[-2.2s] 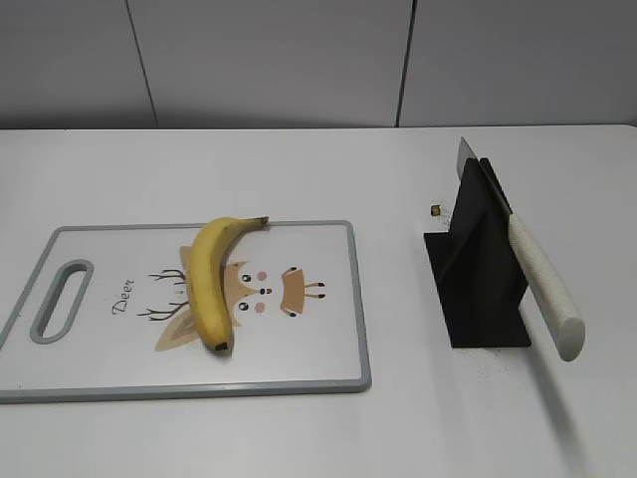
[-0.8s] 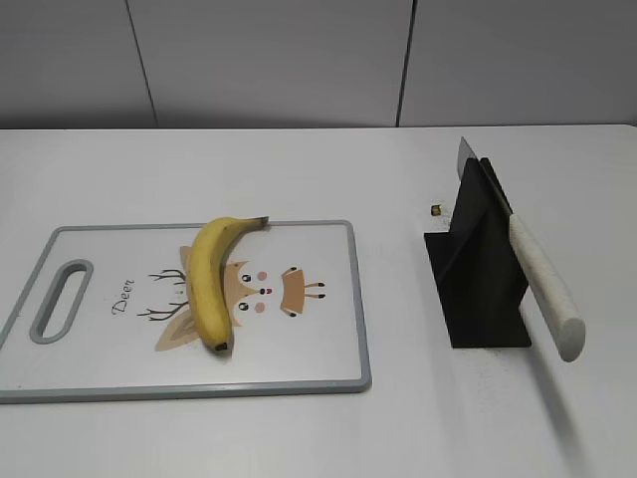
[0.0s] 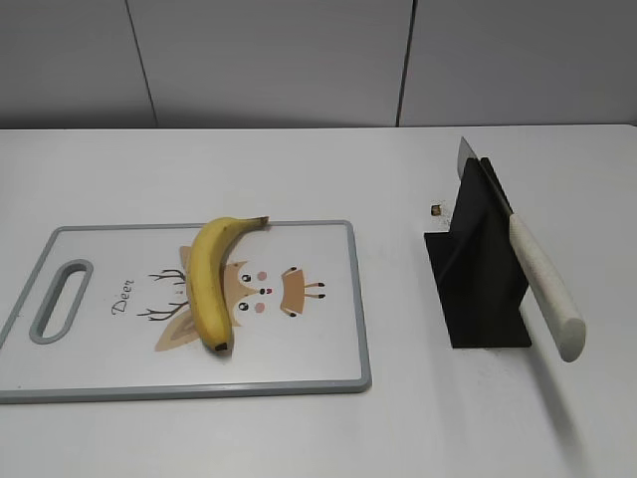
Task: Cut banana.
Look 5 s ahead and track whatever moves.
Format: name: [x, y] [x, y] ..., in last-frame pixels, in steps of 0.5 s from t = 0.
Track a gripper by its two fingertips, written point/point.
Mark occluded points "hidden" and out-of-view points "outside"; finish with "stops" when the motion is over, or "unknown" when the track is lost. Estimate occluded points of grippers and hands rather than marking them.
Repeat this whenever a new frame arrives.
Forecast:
white-handled knife: [527, 254] [527, 254] [527, 254] [527, 254] [527, 254] [527, 254] [527, 254] [528, 254] [530, 254] [537, 235] [554, 203]
robot's right gripper: outside outside outside outside [589, 260]/outside [518, 295]/[588, 300] [497, 313]/[562, 317] [507, 325]/[552, 327] [517, 326]/[538, 327] [524, 300]/[546, 303] [546, 267]/[568, 270]

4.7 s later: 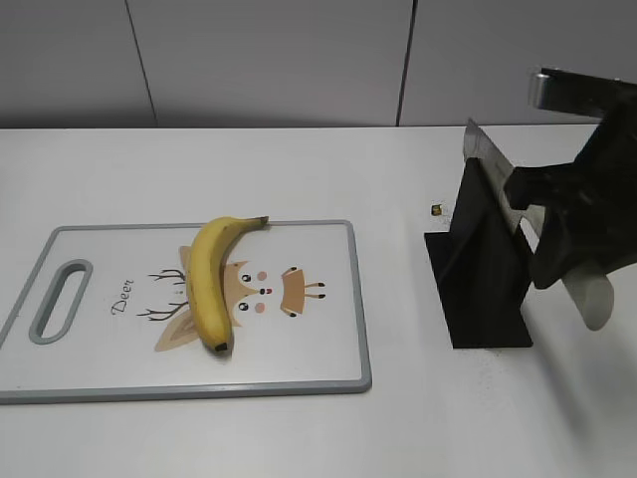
white-handled knife: [541, 225] [561, 191] [574, 141] [586, 97] [562, 41] [462, 28] [366, 119] [307, 191] [272, 202] [270, 203] [269, 212]
robot's left gripper: outside outside outside outside outside outside outside [96, 134]/[94, 201] [117, 170]/[113, 231] [131, 199]/[126, 250] [133, 232]/[133, 233]
robot's right gripper: [529, 288]/[552, 291] [557, 245]/[580, 249] [584, 193]/[608, 197] [607, 145]/[631, 149] [606, 96]/[628, 95] [543, 67]/[555, 53] [459, 151]/[459, 135] [399, 200]/[396, 186] [353, 207]/[351, 193] [351, 207]/[350, 193] [349, 216]/[347, 203]

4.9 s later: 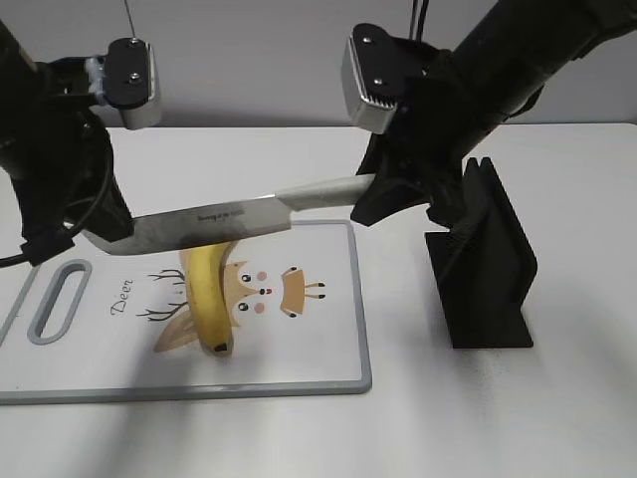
white-handled knife: [269, 211] [270, 216] [266, 236] [259, 268] [255, 288] [253, 295] [256, 304] [261, 313] [261, 313] [263, 307] [255, 285]
small banana tip: [217, 339] [217, 339] [217, 339] [217, 339] [217, 339] [217, 339] [217, 339] [217, 341] [218, 342] [221, 344] [217, 353]
robot's left gripper: [133, 225]/[132, 234] [135, 242]/[135, 242] [136, 237]/[136, 237] [131, 294]/[131, 295] [126, 315]/[126, 315] [125, 317]/[125, 317] [125, 320]/[125, 321] [137, 340]/[137, 341] [138, 343]/[139, 343] [137, 348]/[138, 348] [127, 324]/[127, 325]
robot's right gripper: [350, 216]/[348, 202] [347, 218]/[346, 204] [367, 240]/[366, 227] [373, 264]/[372, 249] [369, 291]/[369, 276] [367, 294]/[366, 278] [367, 306]/[367, 290] [369, 318]/[368, 302] [370, 321]/[369, 305] [365, 305]/[365, 289] [362, 276]/[362, 259]

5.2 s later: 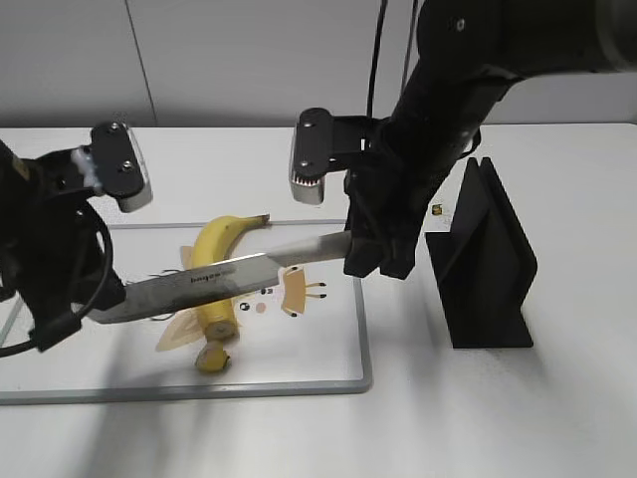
white-handled knife: [249, 272] [250, 228] [288, 193] [322, 135] [386, 89] [512, 72] [578, 98] [572, 133] [545, 169] [531, 187] [524, 208]
robot's left gripper: [111, 302]/[111, 303] [75, 240]/[75, 241] [16, 199]/[27, 266] outside outside outside outside stops
robot's right gripper: [357, 265]/[358, 248] [355, 216]/[356, 197] [389, 203]/[390, 188] [396, 148]/[398, 132] [435, 120]/[447, 109] [524, 124]/[545, 120] [626, 172]/outside [588, 204]/[611, 205] [555, 221]/[577, 221] [537, 237]/[559, 237] [524, 264]/[544, 264]

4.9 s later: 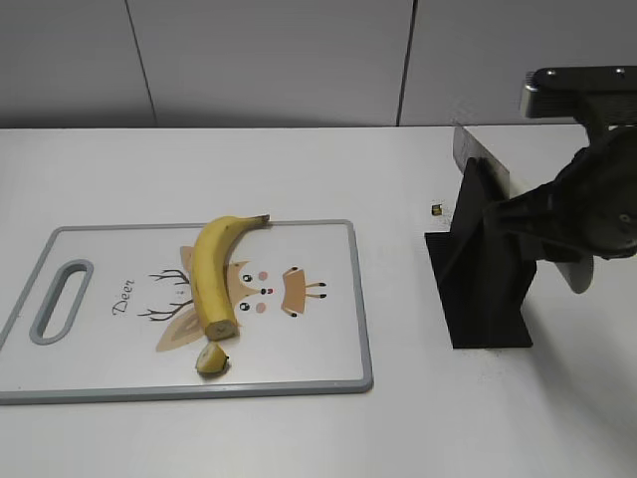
white-handled knife: [525, 207] [521, 212] [518, 218] [515, 223] stops
robot's right gripper: [527, 256]/[548, 255] [515, 269]/[542, 269] [500, 236]/[587, 233] [601, 235]/outside outside outside outside stops

